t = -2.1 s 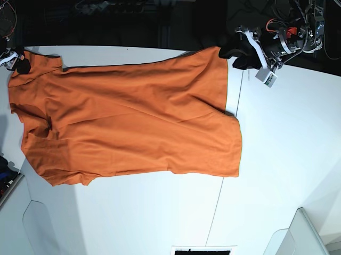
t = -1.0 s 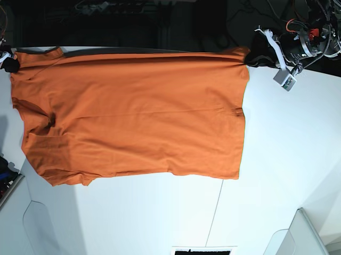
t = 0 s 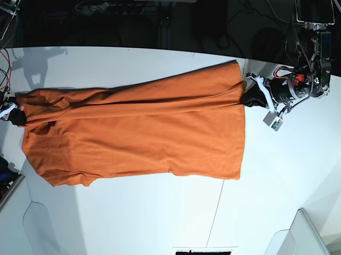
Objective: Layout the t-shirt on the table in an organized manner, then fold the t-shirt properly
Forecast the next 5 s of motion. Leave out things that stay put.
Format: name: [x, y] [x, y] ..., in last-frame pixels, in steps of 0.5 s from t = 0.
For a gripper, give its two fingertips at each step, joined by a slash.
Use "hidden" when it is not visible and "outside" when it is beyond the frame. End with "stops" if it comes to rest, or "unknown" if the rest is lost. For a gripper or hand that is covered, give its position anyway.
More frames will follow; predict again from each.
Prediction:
orange t-shirt: [137, 130] [137, 130] [137, 130] [137, 130] [139, 122] [137, 110] [132, 108] [127, 106] stops
robot's left gripper: [240, 105]/[240, 105] [254, 102]/[247, 97] [253, 85]/[244, 81] [239, 84]/[228, 78] [244, 78]/[243, 77] [246, 71]/[245, 70] [254, 75]/[247, 69] [268, 83]/[262, 76] [270, 90]/[263, 83] [274, 103]/[264, 93] [277, 117]/[266, 106]
robot's right gripper: [21, 128]/[21, 127] [22, 129]/[12, 125] [16, 114]/[8, 108] [30, 117]/[24, 111] [27, 101]/[27, 100] [25, 80]/[24, 80] [22, 81]/[14, 78] outside [4, 151]/outside [2, 160]/outside [30, 153]/[23, 147]

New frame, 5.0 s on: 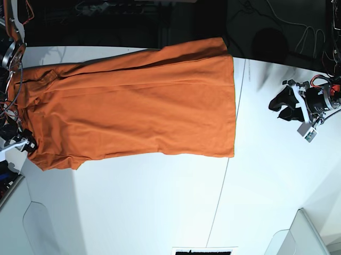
orange t-shirt: [127, 106] [127, 106] [127, 106] [126, 104] [117, 90] [118, 83] [118, 82] [118, 82] [121, 80] stops
robot's left gripper: [277, 117]/[266, 106] [265, 146]/[254, 141] [229, 159]/[217, 155] [229, 147]/[227, 147] [231, 120]/[230, 119] [223, 95]/[222, 94] [223, 88]/[222, 87] [223, 83]/[222, 82] [225, 87]/[222, 83] [223, 80]/[218, 73] [230, 88]/[225, 82]
robot's right gripper: [30, 153]/[23, 147] [32, 150]/[26, 145] [32, 149]/[26, 145] [24, 149]/[23, 148] outside [6, 119]/outside [14, 139]/[6, 133] [31, 132]/[30, 132] [13, 114]/[12, 113] [13, 117]/[5, 116] [25, 109]/[25, 109]

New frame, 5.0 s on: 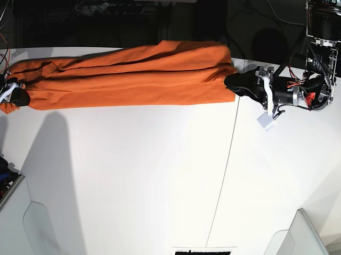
orange t-shirt: [121, 78] [121, 78] [122, 79] [125, 87] [131, 97] [131, 97] [131, 97] [128, 96] [134, 99] [120, 97] [100, 96]
robot's left gripper: [230, 88]/[225, 82] [239, 91]/[234, 82] [197, 60]/[190, 51] [199, 88]/[192, 80] [213, 99]/[207, 90] [238, 127]/[230, 118] [236, 121]/[224, 115] [210, 105]/[200, 97] [218, 112]/[217, 111] [203, 110]/[201, 108] [120, 107]/[119, 105]
robot's right gripper: [25, 109]/[25, 109] [28, 105]/[28, 105] [28, 101]/[28, 101] [27, 104]/[27, 104] [27, 104]/[27, 104] [27, 104]/[27, 104] [27, 104]/[27, 104] [27, 104]/[27, 104] [27, 104]/[27, 104] [38, 102]/[38, 102] [39, 101]/[39, 101]

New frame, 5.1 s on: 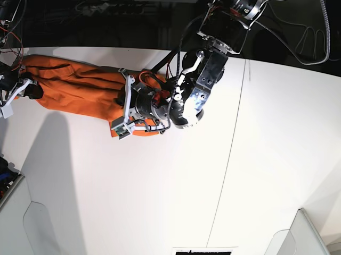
orange t-shirt: [96, 96] [96, 95] [96, 94] [96, 94] [100, 95] [111, 96] [128, 97] [136, 98] [135, 98] [140, 97] [147, 96]
robot's left gripper: [114, 105]/[113, 103] [93, 109]/[81, 92] [94, 120]/[81, 103] [139, 131]/[125, 117] [184, 130]/[171, 119] [174, 100]/[161, 89] [169, 88]/[156, 77] [169, 88]/[156, 77] [195, 92]/[183, 83] [221, 96]/[209, 86] [244, 116]/[233, 107]
robot's right gripper: [39, 100]/[39, 100] [40, 102]/[37, 102] [19, 116]/[15, 114] [18, 99]/[7, 96] [27, 92]/[22, 91] [34, 106]/[33, 106] [103, 126]/[101, 127] [163, 114]/[150, 122] [120, 164]/[106, 169] [134, 104]/[134, 104] [141, 120]/[141, 120]

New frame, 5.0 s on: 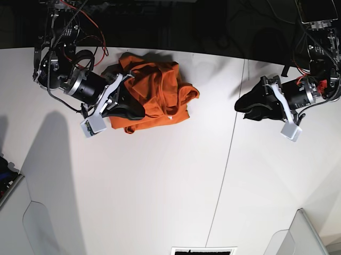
orange t-shirt: [147, 96] [147, 95] [152, 95] [159, 103] [160, 109] stops
robot's left gripper: [244, 116]/[233, 107] [150, 77]/[141, 54] [154, 74]/[144, 59] [184, 112]/[172, 95] [187, 131]/[175, 115] [192, 139]/[181, 121] [185, 125]/[174, 109] [183, 115]/[171, 101] [182, 116]/[170, 102] [177, 95]/[164, 84] [195, 119]/[180, 105]
robot's right gripper: [141, 120]/[141, 120] [109, 165]/[109, 165] [134, 145]/[134, 145] [138, 113]/[138, 113] [148, 108]/[148, 108] [144, 152]/[144, 152] [156, 144]/[156, 144] [156, 138]/[156, 138] [160, 148]/[160, 148] [163, 116]/[163, 116] [161, 142]/[161, 142]

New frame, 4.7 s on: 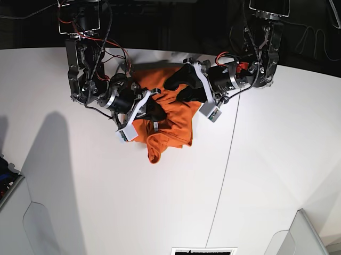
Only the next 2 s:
robot's left gripper: [177, 99]/[164, 87] [215, 104]/[200, 90] [254, 47]/[238, 36] [261, 10]/[247, 5] [228, 0]/outside
robot's right gripper: [163, 121]/[163, 121] [146, 133]/[146, 133] [118, 55]/[118, 55] [117, 4]/[117, 4] outside

